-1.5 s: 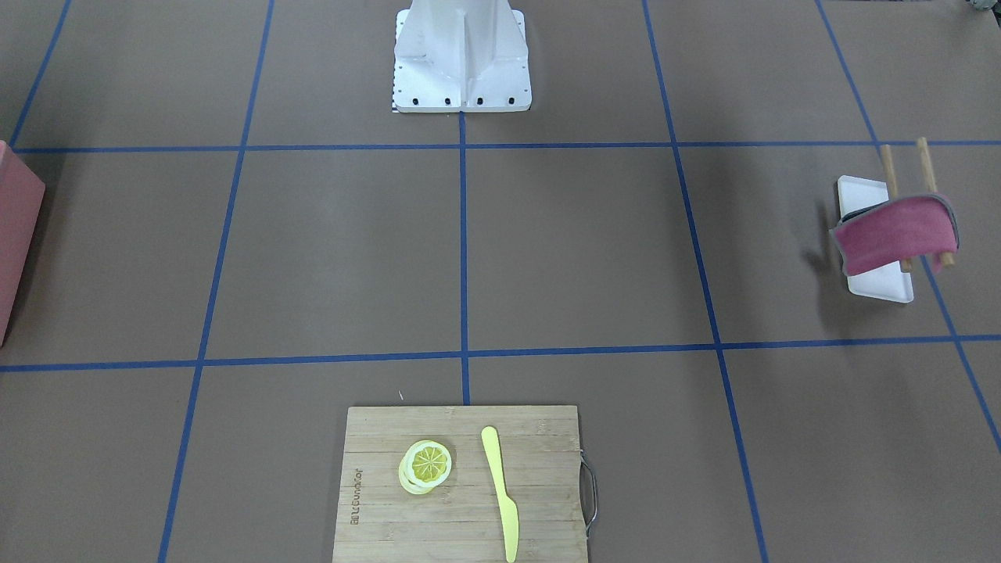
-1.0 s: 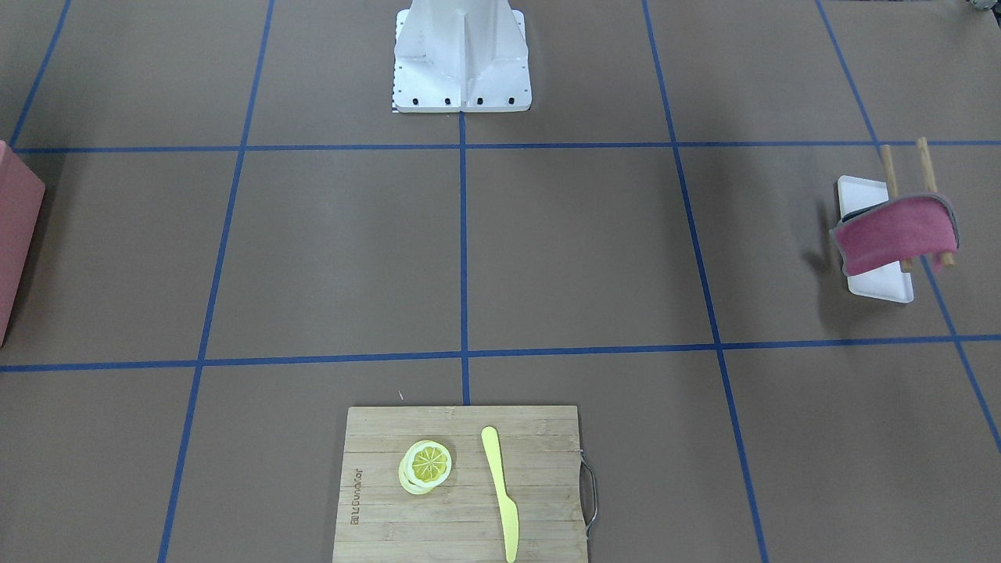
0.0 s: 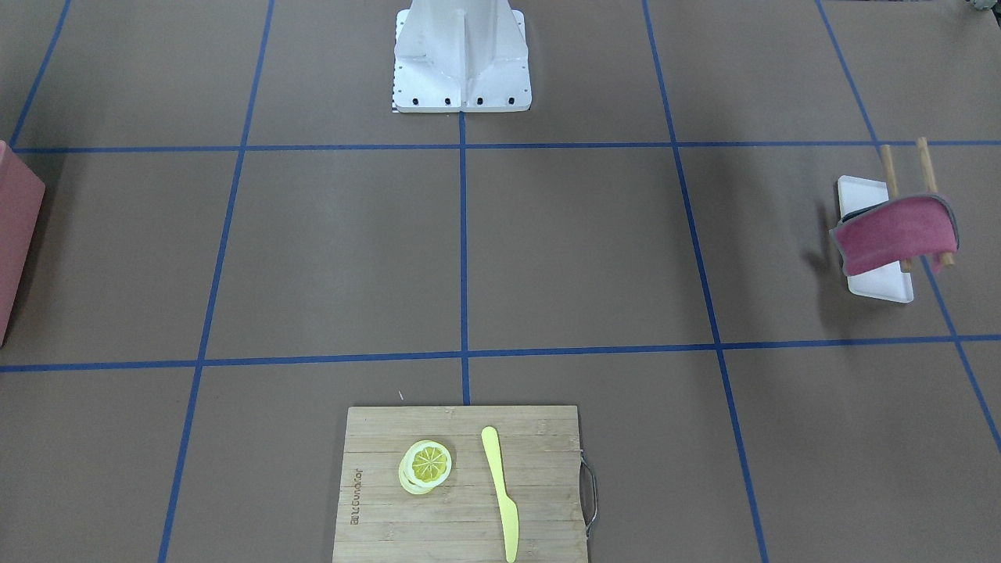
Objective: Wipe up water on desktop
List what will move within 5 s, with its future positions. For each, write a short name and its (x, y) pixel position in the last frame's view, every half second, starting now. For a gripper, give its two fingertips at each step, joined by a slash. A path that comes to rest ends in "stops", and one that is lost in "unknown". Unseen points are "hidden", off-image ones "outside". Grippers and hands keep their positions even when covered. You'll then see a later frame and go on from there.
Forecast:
pink cloth with grey trim: (895, 235) (895, 235) (895, 235) (895, 235) (896, 235) (897, 235) (898, 235) (901, 234) (903, 233) (934, 246) (873, 264)
right gripper: outside outside outside (942, 200)/(988, 217) (943, 203)/(980, 217) (945, 206)/(971, 217) (946, 210)/(962, 217) (952, 209)/(964, 215) (958, 208)/(966, 213) outside outside

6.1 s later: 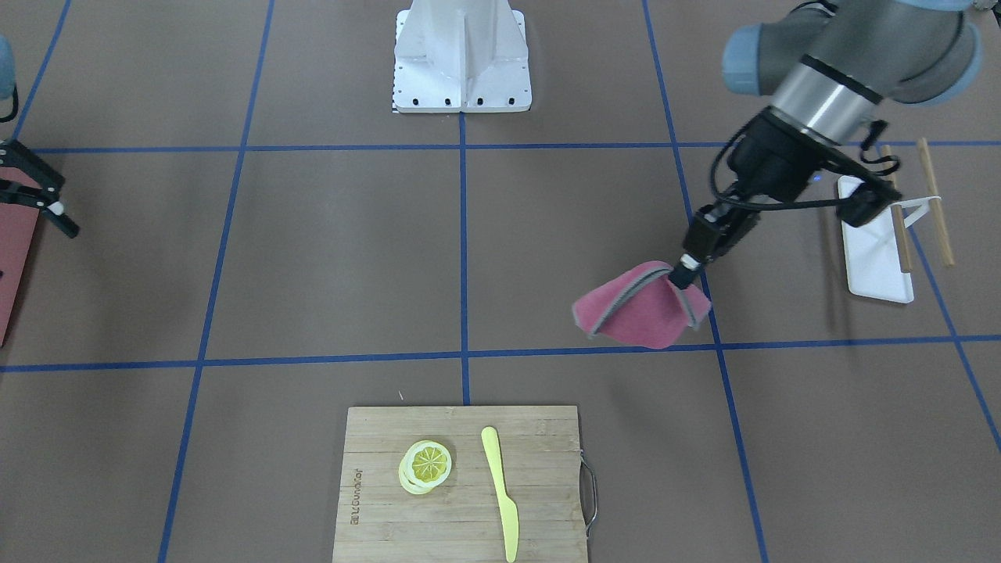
pink cloth with grey trim: (641, 306) (557, 274) (473, 242) (434, 220) (434, 208) (432, 199) (415, 227) (399, 255) (321, 286) (255, 282) (209, 276)
left gripper: (73, 235)/(63, 186) (194, 235)/(208, 184) (314, 236)/(353, 182) (371, 234)/(412, 188) (374, 229)/(400, 199) (375, 226)/(386, 211) (355, 241)/(365, 228) (335, 255)/(345, 245) (265, 278)/(275, 270) (202, 266)/(213, 261) (161, 255)/(172, 252)
right gripper: (676, 278)/(685, 285) (578, 245)/(588, 252) (481, 212)/(490, 218) (435, 188)/(444, 195) (432, 173)/(442, 180) (437, 160)/(448, 168) (520, 189)/(552, 199) (603, 218)/(656, 230) (770, 250)/(845, 267) outside outside

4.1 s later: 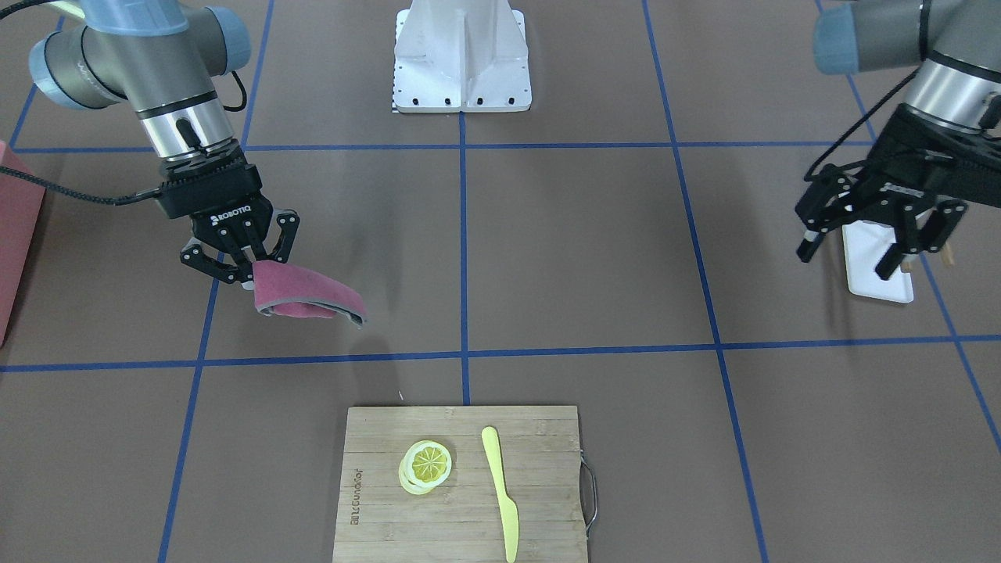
pink cloth with grey trim: (305, 292) (243, 280) (215, 280) (267, 293) (370, 277) (376, 280) (324, 296) (273, 312) (282, 313) (327, 306) (372, 300)
left gripper: (250, 283)/(261, 275) (190, 262)/(201, 257) (171, 263)/(183, 260) (244, 287)/(257, 284) (367, 265)/(380, 264) (365, 267)/(378, 267) (290, 284)/(303, 283) (214, 300)/(227, 299) (227, 302)/(240, 300) (293, 294)/(305, 293) (358, 286)/(371, 286)

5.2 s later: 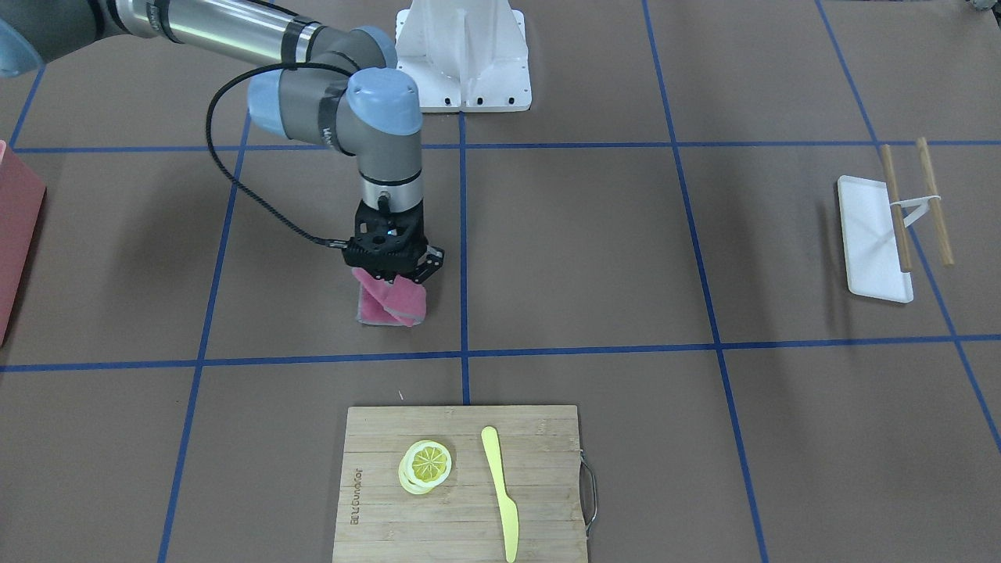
pink cloth with grey trim: (389, 297) (461, 281) (381, 270) (285, 259) (151, 240) (16, 219) hidden hidden hidden hidden hidden
left gripper: (383, 283)/(396, 283) (462, 264)/(475, 264) (360, 245)/(373, 243) (240, 226)/(252, 222) outside outside outside outside outside outside outside

